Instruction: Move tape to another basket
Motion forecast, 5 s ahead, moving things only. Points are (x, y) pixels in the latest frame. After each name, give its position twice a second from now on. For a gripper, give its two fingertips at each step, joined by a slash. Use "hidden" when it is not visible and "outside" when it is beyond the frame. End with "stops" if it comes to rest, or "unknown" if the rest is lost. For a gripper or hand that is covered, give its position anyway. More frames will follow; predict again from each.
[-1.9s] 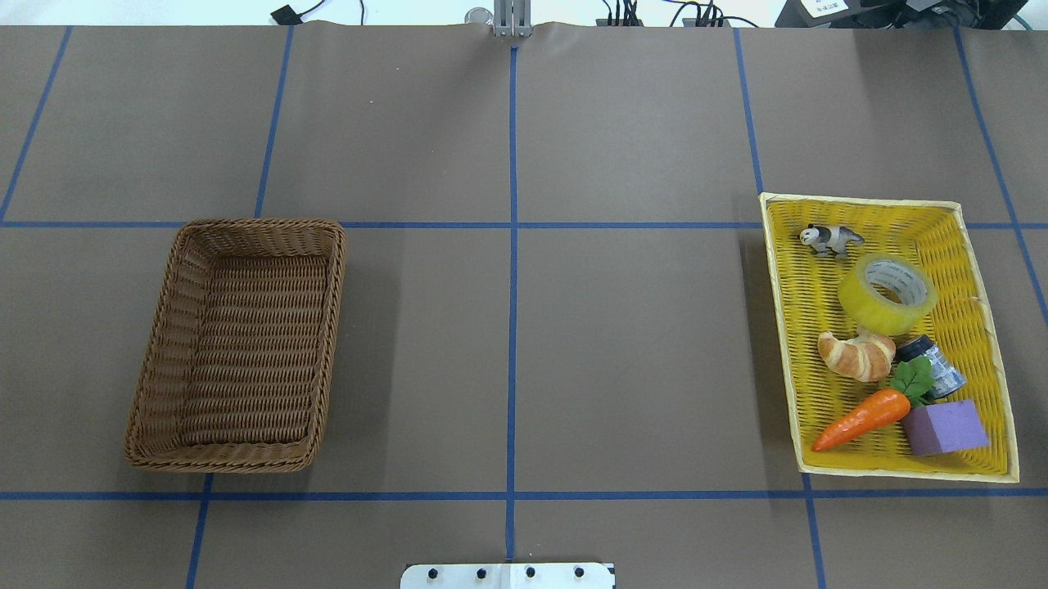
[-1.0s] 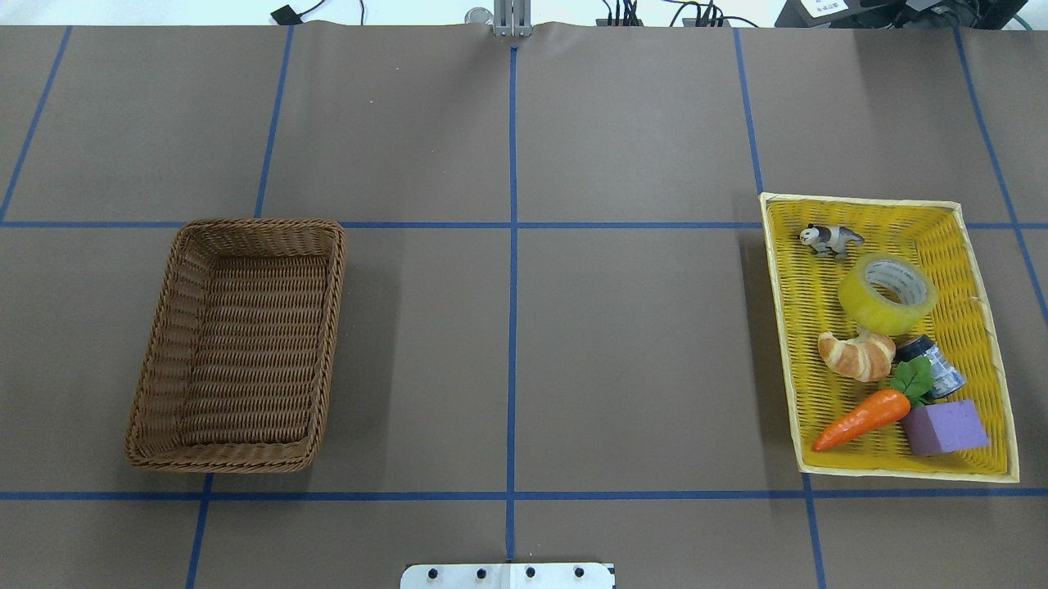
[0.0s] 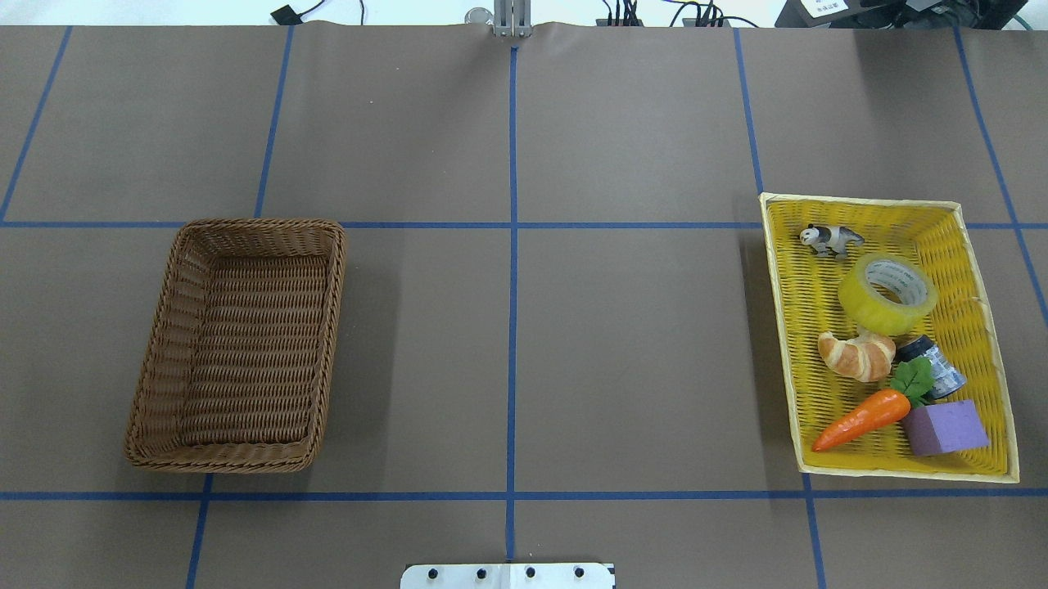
yellow tape roll: (886, 294) (886, 294) (886, 294) (886, 294) (886, 294) (886, 294) (886, 294) (887, 287) (889, 279) (886, 268) (813, 218)
robot's right gripper: outside (974, 179)/(1015, 156) (897, 218)/(933, 197) (896, 240)/(934, 225) (888, 262)/(925, 248) (899, 279)/(936, 264) (899, 290)/(935, 276) (897, 296)/(931, 283) (903, 294)/(911, 291) (906, 261)/(914, 258) (861, 183)/(869, 181)

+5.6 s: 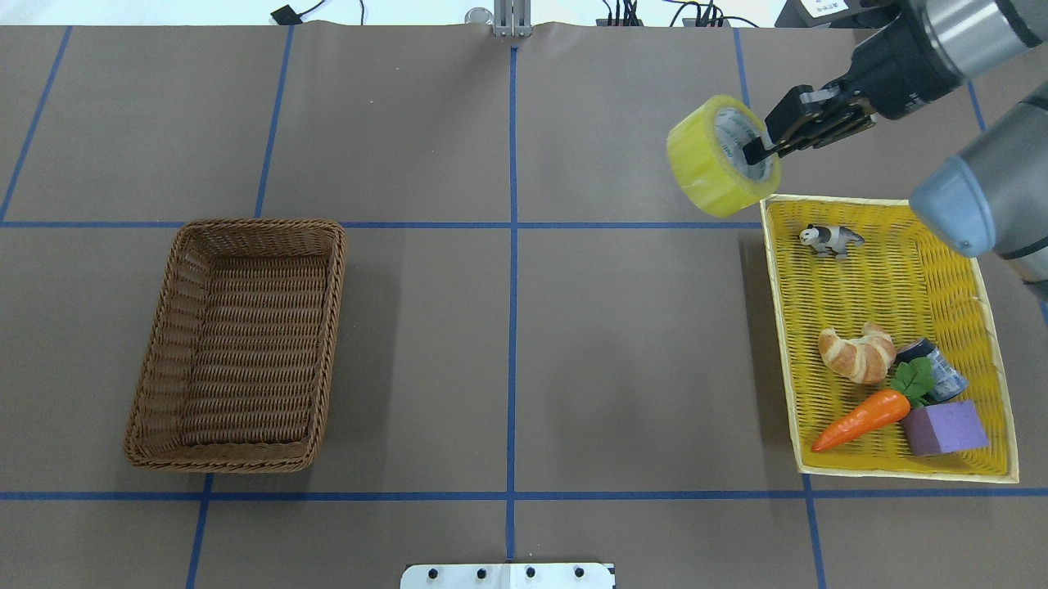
yellow tape roll: (722, 155) (611, 195) (546, 235) (499, 275) (479, 292) (476, 299) (475, 304) (475, 337) (457, 340) (414, 299) (337, 260)
robot's left gripper: outside (51, 124)/(88, 92) (234, 169)/(249, 106) (312, 193)/(312, 103) (395, 242)/(384, 139) (448, 277)/(436, 175) (468, 292)/(460, 201) (490, 298)/(489, 272) (474, 312)/(473, 290) (439, 259)/(443, 242) (363, 230)/(373, 219)
robot's right gripper: (743, 160)/(754, 161) (633, 206)/(643, 211) (571, 251)/(579, 258) (523, 293)/(530, 301) (505, 308)/(511, 316) (502, 315)/(508, 323) (498, 308)/(507, 319) (503, 289)/(526, 325) (588, 270)/(610, 299) (750, 167)/(771, 179) (858, 75)/(891, 69)

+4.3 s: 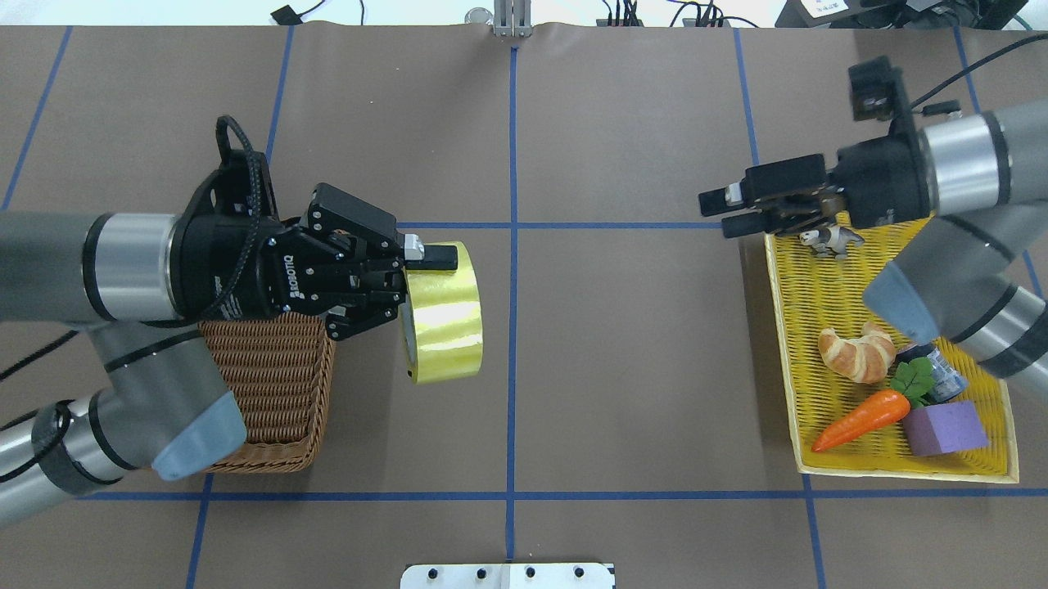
yellow tape roll: (442, 313) (364, 274) (298, 248) (261, 257) (231, 275) (226, 303) (238, 308) (251, 312) stops
robot's left gripper: (458, 281)/(459, 261) (388, 237)/(397, 224) (335, 238)/(348, 230) (299, 249)/(313, 246) (267, 284)/(281, 285) (252, 305)/(276, 309) (189, 271)/(253, 280) (8, 201)/(82, 214) outside outside outside
robot's right gripper: (699, 207)/(719, 227) (821, 104)/(848, 102) (918, 58)/(958, 39) (972, 99)/(1014, 67) (1003, 140)/(1045, 108) (1041, 174)/outside outside outside outside outside outside

